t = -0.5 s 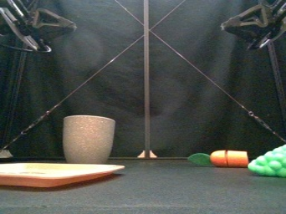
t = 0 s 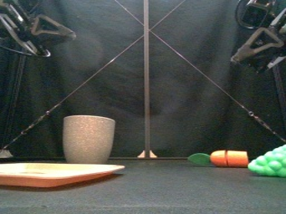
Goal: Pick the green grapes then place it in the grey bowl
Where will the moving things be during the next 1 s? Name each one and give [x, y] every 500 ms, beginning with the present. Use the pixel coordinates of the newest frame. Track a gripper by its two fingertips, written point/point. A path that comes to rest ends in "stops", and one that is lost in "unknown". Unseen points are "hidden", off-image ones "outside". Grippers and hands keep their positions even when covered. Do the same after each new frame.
right black gripper: [232, 59]/[234, 61] [244, 100]/[244, 102] [267, 142]/[262, 142]

